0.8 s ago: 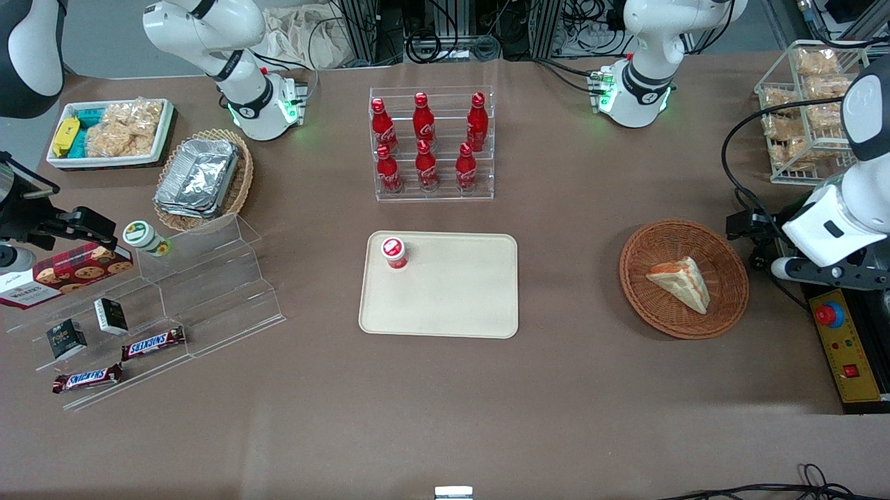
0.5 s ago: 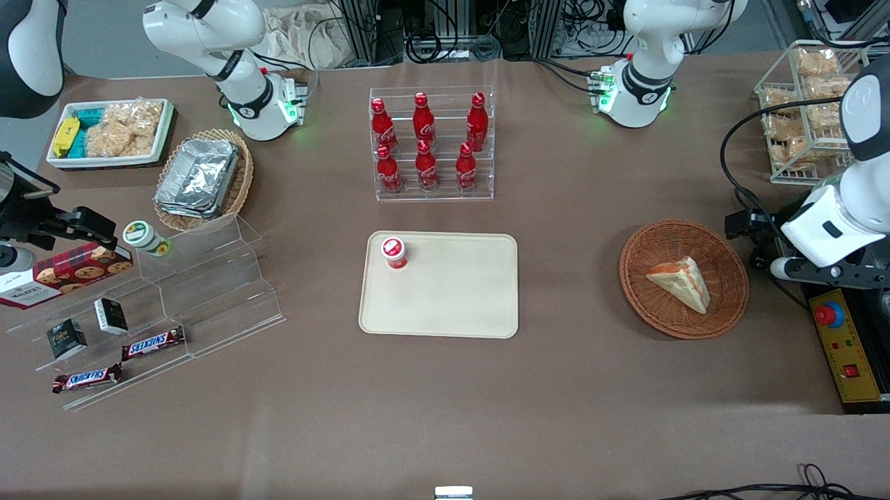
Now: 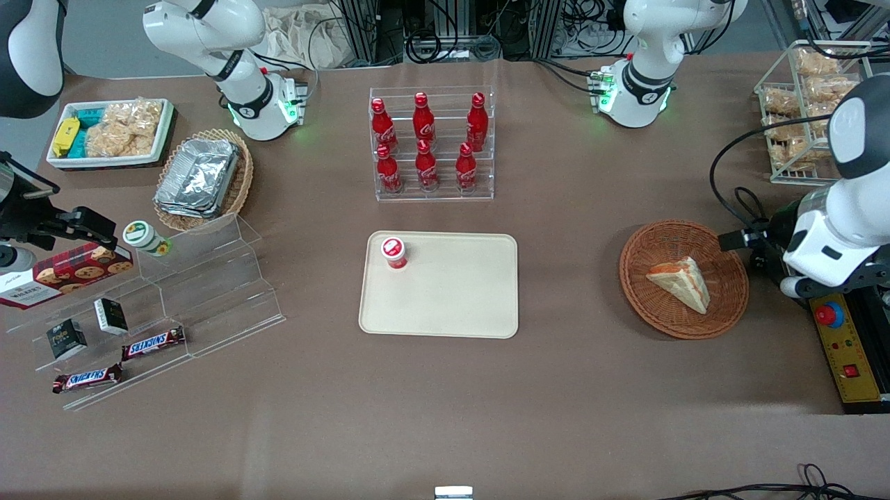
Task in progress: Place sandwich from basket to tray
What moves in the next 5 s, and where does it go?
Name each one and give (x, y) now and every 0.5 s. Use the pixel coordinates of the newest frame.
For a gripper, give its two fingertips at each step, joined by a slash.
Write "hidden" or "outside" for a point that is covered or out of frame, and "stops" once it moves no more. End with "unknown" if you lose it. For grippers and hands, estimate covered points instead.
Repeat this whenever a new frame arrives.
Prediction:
gripper: (722, 251)/(770, 239) (701, 283)/(734, 257) (685, 286)/(706, 257) (680, 291)/(696, 261) (687, 291)/(693, 279) (689, 291)/(695, 284) (592, 263)/(601, 261) (514, 279)/(521, 279) (495, 284)/(504, 283) (485, 291)/(519, 289) (550, 284)/(596, 276)

